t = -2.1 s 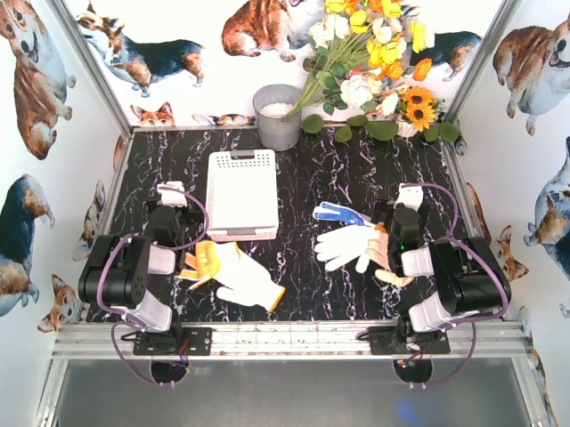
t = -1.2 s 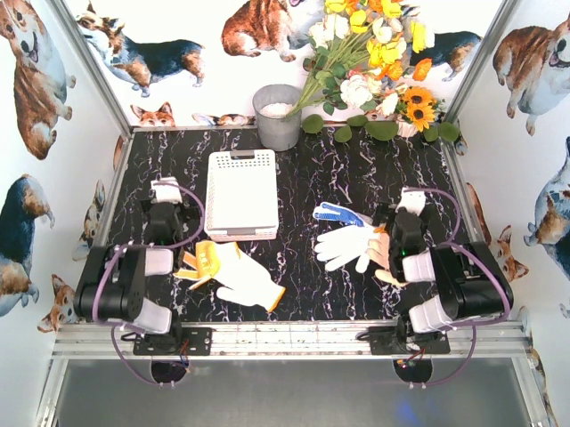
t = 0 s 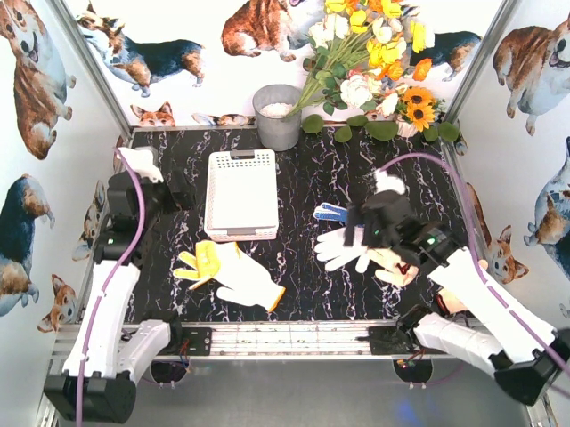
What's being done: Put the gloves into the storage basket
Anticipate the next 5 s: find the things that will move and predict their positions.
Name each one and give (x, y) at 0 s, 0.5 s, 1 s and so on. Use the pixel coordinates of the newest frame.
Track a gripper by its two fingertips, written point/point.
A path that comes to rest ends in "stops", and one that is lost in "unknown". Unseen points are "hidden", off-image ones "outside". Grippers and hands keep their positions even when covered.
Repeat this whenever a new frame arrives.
white glove with yellow dotted palm: (211, 263) (211, 263) (211, 263) (213, 261) (218, 258) (231, 256) (258, 257) (285, 257) (304, 267) (309, 248) (306, 255)
robot's left gripper: (163, 189)/(195, 186) (177, 247)/(203, 232) (194, 261)/(211, 248) (205, 257)/(209, 254) (202, 240)/(202, 240) (227, 242)/(227, 242) (280, 252)/(280, 252) (291, 246)/(291, 246) (274, 229)/(298, 235) (258, 217)/(286, 220) (264, 234)/(289, 236)
robot's right gripper: (347, 231)/(380, 231) (338, 248)/(370, 249) (350, 260)/(381, 262) (349, 264)/(380, 265) (340, 269)/(369, 269) (307, 273)/(328, 268) (300, 273)/(319, 267) (306, 280)/(307, 280) (312, 277)/(312, 277) (300, 238)/(300, 238) (300, 282)/(300, 282)

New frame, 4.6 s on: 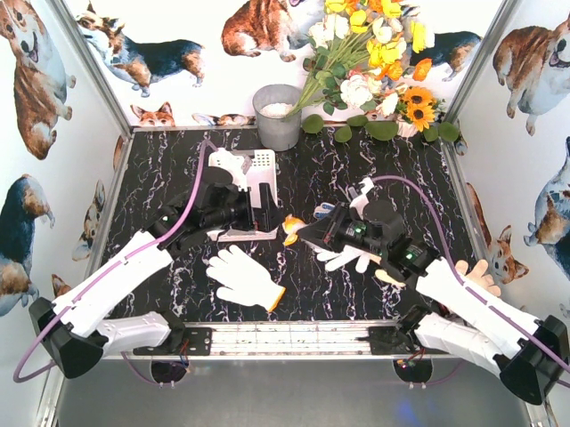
white glove with yellow dotted palm: (304, 235) (307, 260) (309, 282) (311, 290) (311, 290) (311, 290) (310, 290) (310, 289) (305, 287) stops
robot's left gripper: (257, 215)/(285, 218) (267, 238)/(292, 241) (288, 266)/(308, 270) (288, 262)/(307, 265) (298, 261)/(312, 262) (306, 276)/(315, 277) (306, 283)/(312, 284) (297, 286)/(302, 287) (284, 284)/(290, 285) (285, 274)/(296, 276) (292, 271)/(299, 271)
robot's right gripper: (298, 233)/(298, 233) (302, 286)/(302, 286) (322, 308)/(322, 308) (320, 297)/(336, 306) (326, 278)/(343, 289) (325, 277)/(340, 285) (320, 275)/(332, 282) (310, 265)/(321, 273) (309, 254)/(322, 260) (304, 272)/(319, 278) (308, 276)/(319, 280)

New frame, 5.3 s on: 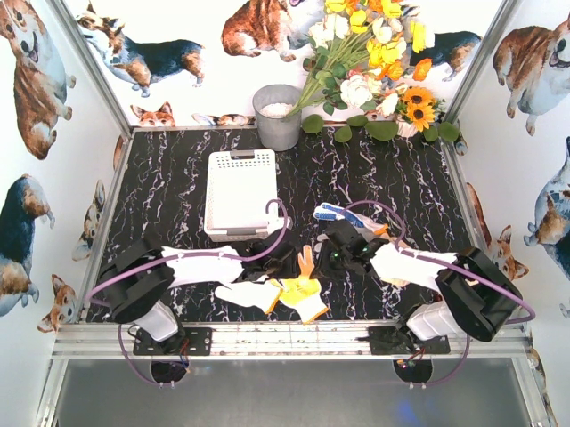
white glove with blue dotted palm: (347, 218) (347, 218) (347, 218) (347, 218) (347, 218) (347, 218) (347, 218) (347, 216) (348, 222) (339, 236) (349, 219)
robot's left gripper: (293, 271)/(300, 271) (302, 265)/(307, 265) (296, 266)/(302, 266) (290, 264)/(306, 265) (264, 225)/(292, 231) (195, 210)/(224, 210) (186, 227)/(215, 227) (185, 228)/(214, 228) (198, 225)/(225, 223) (229, 240)/(246, 234) (249, 254)/(270, 248)
robot's right gripper: (311, 276)/(314, 277) (311, 282)/(311, 282) (316, 280)/(317, 280) (316, 279)/(324, 282) (352, 249)/(369, 255) (354, 232)/(381, 234) (344, 224)/(368, 222) (359, 220)/(359, 220) (351, 213)/(351, 213) (335, 231)/(335, 231) (345, 216)/(345, 216)

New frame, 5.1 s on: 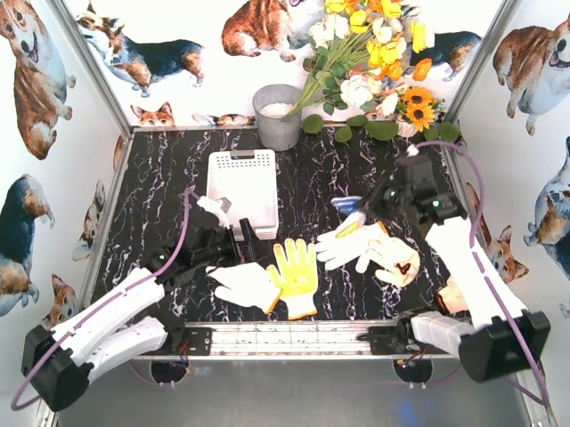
white glove with orange cuff: (245, 281) (245, 281) (245, 281) (245, 281) (245, 281) (245, 281) (252, 277) (260, 266) (264, 258) (269, 257) (275, 257)
white glove with blue dotted palm: (351, 215) (366, 219) (354, 224) stops
robot's left gripper: (247, 256)/(270, 251) (225, 268)/(253, 262) (207, 279)/(236, 270) (219, 283)/(239, 276) (247, 292)/(266, 294) (262, 297)/(279, 303) (263, 301)/(264, 301) (248, 243)/(248, 243) (264, 255)/(264, 255) (268, 253)/(268, 253) (272, 254)/(272, 254)
robot's right gripper: (354, 207)/(354, 207) (360, 212)/(371, 216) (338, 209)/(367, 216) (322, 248)/(349, 254) (317, 255)/(343, 262) (317, 251)/(342, 258) (320, 252)/(346, 259) (319, 251)/(345, 257) (295, 252)/(316, 255) (285, 239)/(295, 257) (286, 232)/(297, 255)

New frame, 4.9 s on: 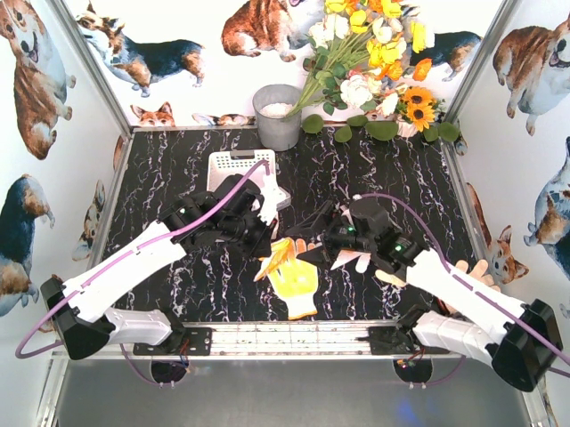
white glove with orange cuff: (274, 256) (275, 259) (280, 261) (281, 250) (290, 245) (297, 264) (299, 278) stops
robot's left gripper: (271, 253)/(271, 253) (274, 256)/(274, 256) (276, 260)/(276, 260) (275, 250)/(275, 250) (280, 251)/(280, 251) (291, 285)/(293, 286) (282, 263)/(303, 275) (265, 262)/(281, 263) (272, 265)/(281, 265) (275, 267)/(280, 267) (276, 267)/(279, 267)
robot's right gripper: (287, 233)/(296, 255) (279, 235)/(292, 259) (280, 251)/(287, 262) (288, 244)/(289, 244) (297, 241)/(297, 241) (302, 266)/(308, 269) (307, 270)/(323, 279) (321, 279)/(337, 288) (319, 273)/(331, 279) (314, 273)/(321, 276) (314, 272)/(319, 274)

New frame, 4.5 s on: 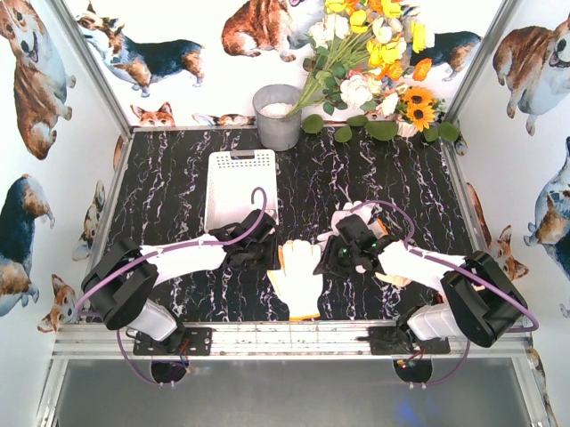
robot's left gripper: (275, 267)/(280, 267) (276, 267)/(279, 267) (273, 265)/(277, 266) (273, 268)/(276, 269) (274, 265)/(278, 265) (275, 264)/(279, 265) (277, 267)/(280, 268) (276, 267)/(278, 268) (278, 267)/(278, 267) (273, 265)/(273, 265) (266, 269)/(266, 269)
robot's right gripper: (314, 273)/(321, 276) (314, 272)/(319, 274) (314, 273)/(317, 274) (314, 273)/(316, 274) (314, 273)/(316, 274) (313, 273)/(316, 274) (313, 273)/(316, 274) (313, 273)/(316, 274) (314, 273)/(315, 273) (313, 272)/(313, 272) (309, 273)/(309, 273)

